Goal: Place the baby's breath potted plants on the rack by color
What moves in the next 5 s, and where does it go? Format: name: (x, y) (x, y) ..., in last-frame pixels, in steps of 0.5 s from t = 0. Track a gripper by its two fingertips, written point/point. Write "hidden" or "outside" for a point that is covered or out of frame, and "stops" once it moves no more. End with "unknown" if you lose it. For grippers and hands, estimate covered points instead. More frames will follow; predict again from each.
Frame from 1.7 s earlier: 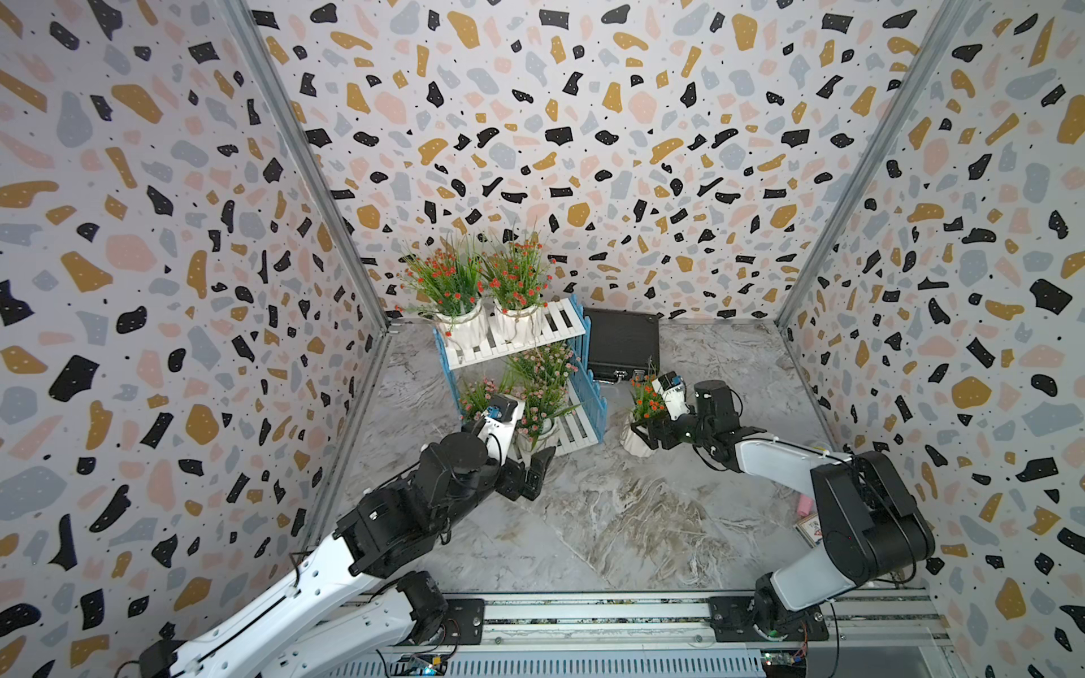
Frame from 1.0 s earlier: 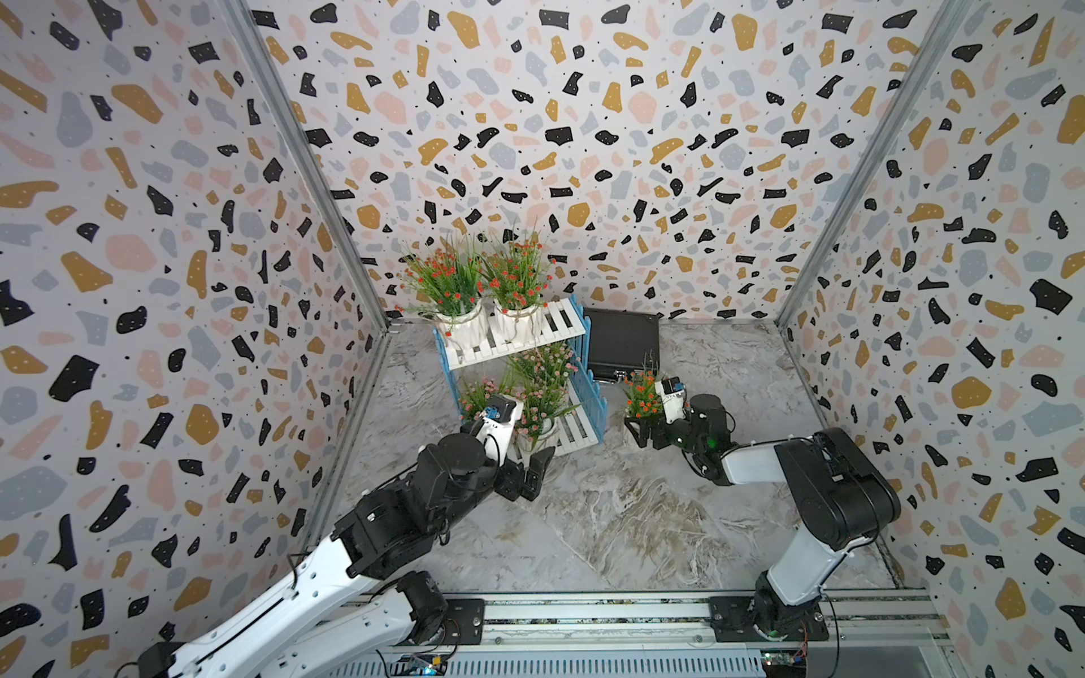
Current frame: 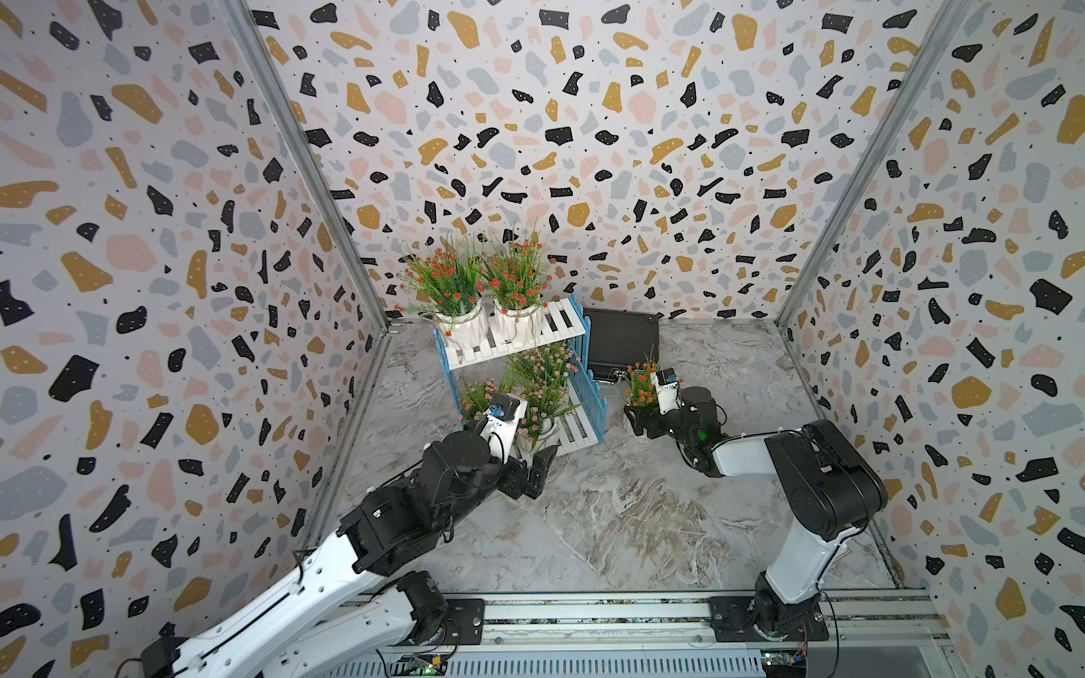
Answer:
red-flowered plant in white pot: (641, 402) (652, 393) (652, 361) (629, 312) (600, 285) (581, 281) (567, 280) (558, 280) stops
robot's left gripper: (509, 424)/(555, 448) (507, 424)/(554, 448) (504, 427)/(550, 451) (472, 435)/(522, 456) (456, 444)/(507, 463) stops
robot's right gripper: (627, 408)/(656, 399) (637, 411)/(666, 403) (643, 356)/(676, 345) (608, 310)/(641, 297) (581, 283)/(614, 271) (563, 281)/(596, 267) (550, 282)/(582, 266) (536, 283)/(569, 266) stops

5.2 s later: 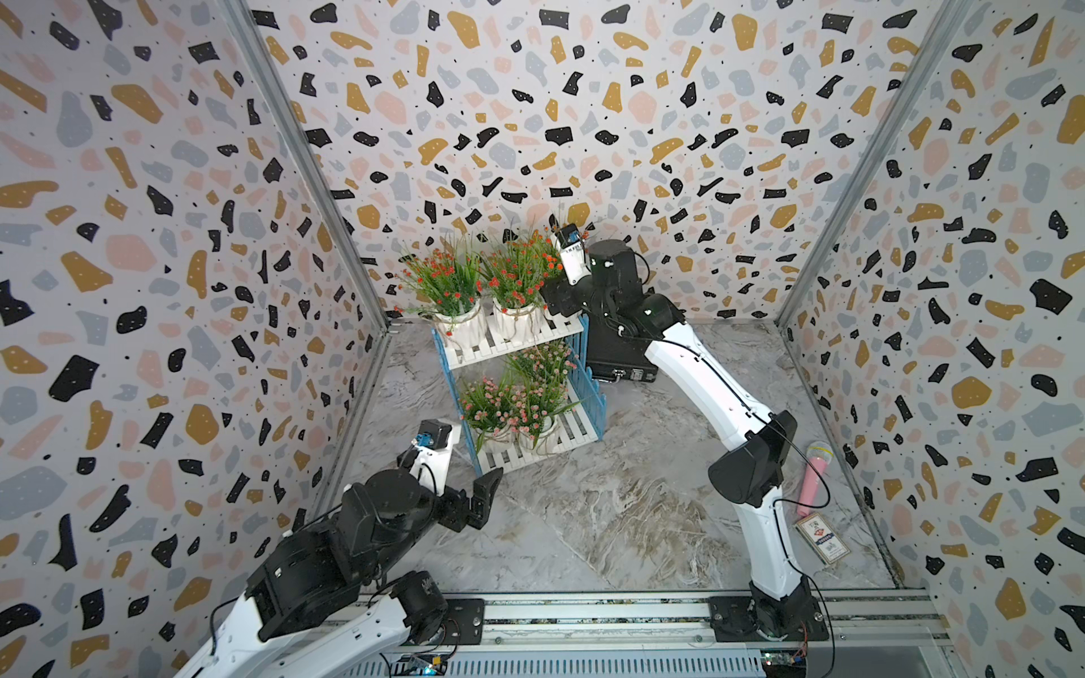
red-flowered plant in white pot: (554, 281) (554, 283) (553, 285) (551, 286) (556, 285) (610, 329) (665, 373) (666, 405) stops
robot's left gripper: (453, 450)/(503, 470) (455, 450)/(505, 470) (455, 450)/(505, 470) (460, 448)/(510, 468) (461, 448)/(511, 468) (466, 442)/(516, 461) (492, 398)/(545, 415) (507, 351)/(560, 355) (506, 335)/(557, 333) (502, 314)/(554, 310) (500, 305)/(552, 301)
robot's right gripper: (534, 285)/(568, 267) (534, 284)/(567, 268) (535, 288)/(569, 269) (535, 290)/(568, 270) (541, 286)/(576, 268) (597, 290)/(635, 274) (649, 373)/(684, 364) (652, 403)/(685, 395) stops

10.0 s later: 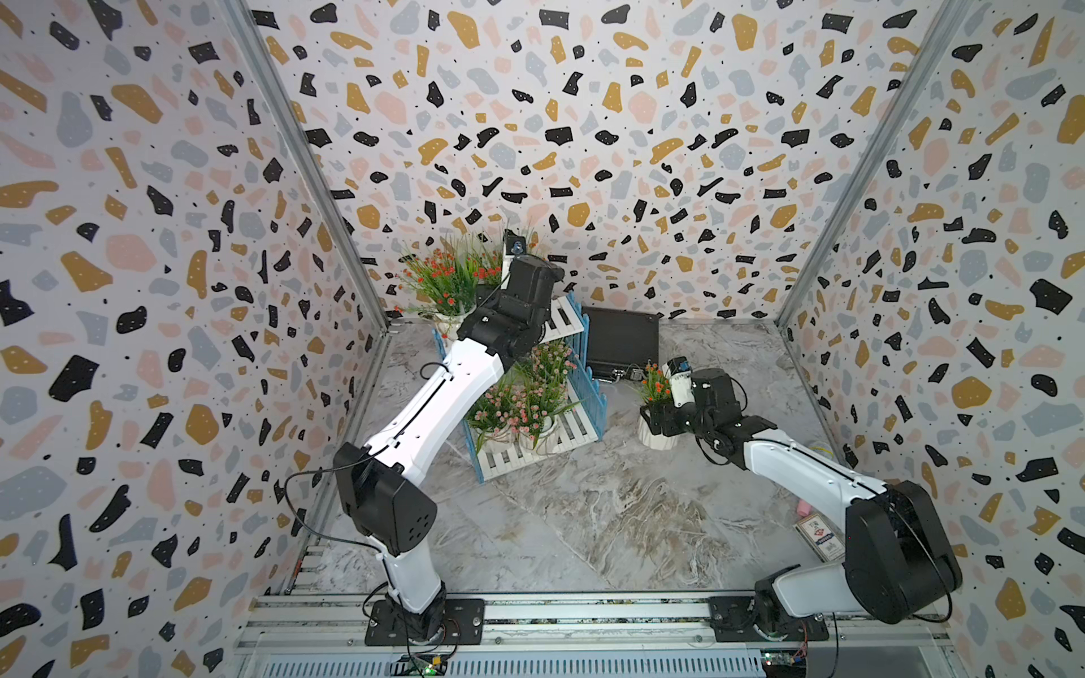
red-flowered plant in white pot: (658, 410) (658, 410) (658, 410) (663, 390) (655, 353) (616, 310) (584, 292) (565, 289) (556, 293) stops
robot's left gripper: (487, 290)/(531, 290) (483, 289)/(532, 288) (484, 283)/(535, 282) (487, 272)/(543, 273) (474, 268)/(537, 271) (428, 299)/(496, 301) (381, 349)/(451, 348) (391, 372)/(458, 372) (395, 378)/(461, 378) (410, 380)/(473, 382) (420, 379)/(482, 382)
robot's right gripper: (642, 410)/(673, 403) (642, 410)/(672, 403) (642, 410)/(673, 403) (648, 388)/(680, 380) (641, 351)/(673, 340) (592, 310)/(624, 295) (562, 295)/(593, 279) (543, 292)/(573, 273) (528, 296)/(557, 275) stops

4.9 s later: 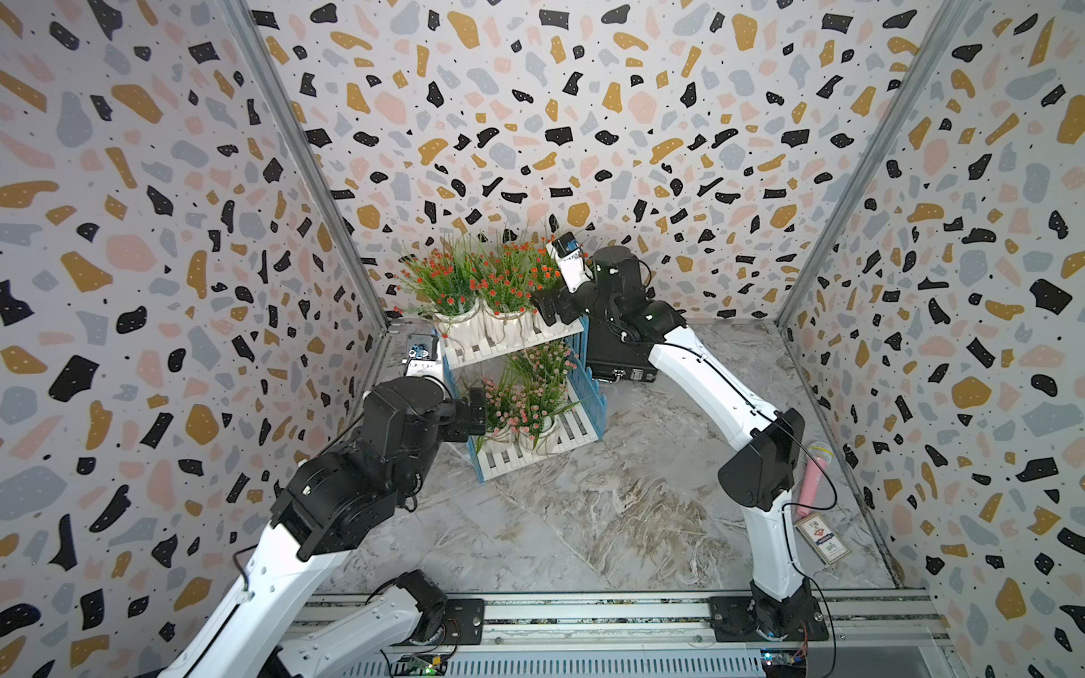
red-flowered plant in white pot: (554, 293) (556, 293) (556, 293) (556, 293) (556, 293) (556, 293) (556, 293) (557, 293) (563, 300) (571, 303) (604, 302)
red-flowered plant in white pot: (505, 298) (505, 298) (505, 298) (505, 298) (505, 298) (505, 298) (505, 298) (507, 298) (512, 302) (519, 303) (551, 303)
red-flowered plant in white pot: (453, 298) (453, 298) (453, 298) (453, 298) (453, 298) (453, 298) (453, 298) (454, 297) (459, 297) (466, 297) (498, 298)
blue and white rack: (522, 383) (522, 383) (522, 383) (522, 383) (522, 383) (522, 383) (522, 383) (522, 383) (522, 388) (527, 390) (556, 390)
pink-flowered plant in white pot: (492, 415) (492, 415) (492, 415) (492, 415) (492, 415) (492, 415) (492, 415) (490, 413) (487, 412) (492, 412) (520, 412)
pink-flowered plant in white pot: (537, 420) (537, 420) (537, 420) (537, 420) (537, 420) (537, 420) (537, 420) (536, 420) (532, 425) (536, 427) (565, 427)
pink-flowered plant in white pot: (544, 376) (544, 376) (544, 376) (544, 376) (544, 376) (544, 376) (544, 376) (544, 376) (548, 380) (553, 381) (580, 381)
robot's left gripper: (418, 380)/(480, 383) (427, 381)/(487, 384) (437, 382)/(494, 384) (381, 383)/(438, 370) (369, 414)/(412, 387) (380, 402)/(419, 377) (391, 391)/(429, 369) (392, 383)/(432, 364) (394, 379)/(434, 360) (402, 379)/(442, 361) (431, 374)/(472, 360)
robot's right gripper: (526, 296)/(562, 271) (526, 291)/(563, 264) (549, 306)/(586, 276) (642, 314)/(682, 300) (636, 352)/(669, 349) (620, 374)/(648, 371) (596, 384)/(621, 375) (596, 399)/(623, 389) (597, 411)/(626, 397) (606, 406)/(636, 390) (622, 398)/(656, 383)

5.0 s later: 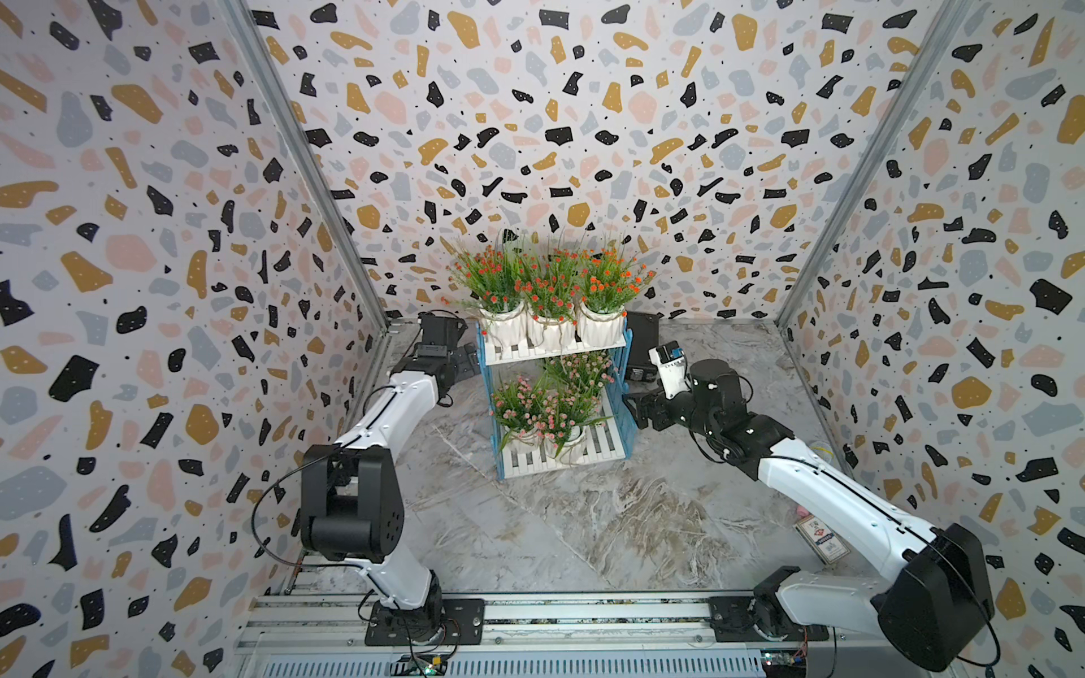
robot's left gripper: (431, 374)/(472, 360) (428, 376)/(469, 362) (410, 437)/(452, 428) (423, 421)/(465, 416) stops
robot's right gripper: (622, 398)/(656, 383) (678, 383)/(718, 381) (733, 399)/(772, 411) (727, 429)/(766, 439) (723, 434)/(763, 439) (717, 413)/(758, 416) (717, 418)/(759, 421) stops

